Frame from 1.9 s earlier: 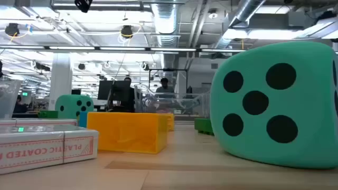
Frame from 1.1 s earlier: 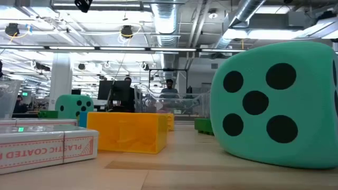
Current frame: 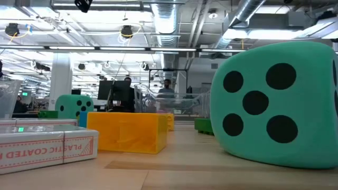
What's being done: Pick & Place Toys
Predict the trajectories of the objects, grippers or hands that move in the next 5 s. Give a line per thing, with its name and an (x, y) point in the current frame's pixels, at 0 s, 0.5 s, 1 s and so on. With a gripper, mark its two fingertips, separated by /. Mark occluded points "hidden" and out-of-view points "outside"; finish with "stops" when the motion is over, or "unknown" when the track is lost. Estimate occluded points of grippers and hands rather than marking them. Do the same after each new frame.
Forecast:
robot's left gripper: outside outside outside outside outside outside outside outside outside (107, 14)/(122, 12) (91, 48)/(107, 51)

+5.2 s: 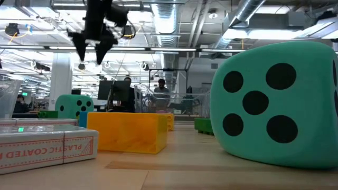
teal foam die with black dots: (74, 109) (74, 109) (75, 108) (75, 108) (75, 108) (74, 109) (74, 109) (76, 106) (77, 103) (80, 96) (98, 66)
robot's left gripper: (82, 61)/(98, 65) (69, 84)/(86, 88) (70, 92)/(87, 96) (71, 93)/(88, 96) (71, 89)/(87, 93) (71, 91)/(87, 93) (70, 97)/(86, 100) (71, 102)/(86, 106) (73, 102)/(85, 106) (75, 89)/(88, 90) (92, 70)/(102, 61)

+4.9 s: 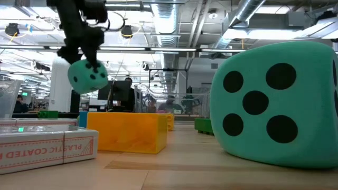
teal foam die with black dots: (88, 77) (140, 22) (151, 44) (161, 65) (172, 87) (160, 95) (160, 99) (163, 109) stops
robot's left gripper: (84, 74)/(95, 68) (137, 27)/(142, 9) (173, 30)/(180, 19) (177, 62)/(181, 57) (170, 82)/(172, 82) (160, 90)/(162, 91) (158, 88)/(160, 89) (159, 71)/(162, 70) (150, 14)/(154, 1) outside outside

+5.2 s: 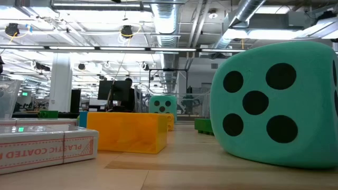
green toy brick: (48, 117) (48, 117) (48, 117) (48, 117) (48, 117) (48, 117) (48, 117) (48, 117) (47, 116) (63, 100) (109, 60)
robot's left gripper: (120, 1)/outside (111, 11)/outside (106, 36)/(96, 21) (73, 70)/(58, 62) (63, 96)/(46, 93) (68, 105)/(47, 105) (68, 107)/(46, 107) (58, 119)/(38, 120) (53, 120)/(45, 121) (60, 110)/(56, 109) (117, 59)/(117, 53)

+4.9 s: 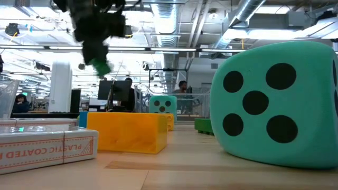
green toy brick: (100, 66) (158, 23) hidden hidden hidden hidden hidden hidden hidden hidden hidden
robot's left gripper: (106, 68)/(106, 63) (164, 24)/(165, 15) outside outside outside outside outside outside outside outside outside

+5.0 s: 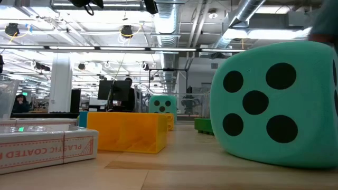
robot's right gripper: outside outside (239, 4)/(240, 10) (260, 36)/(266, 38) (259, 82)/(267, 83) (263, 101)/(271, 102) (263, 111)/(272, 112) (264, 111)/(275, 112) (261, 103)/(273, 104) (255, 65)/(264, 71) (254, 40)/(262, 51)

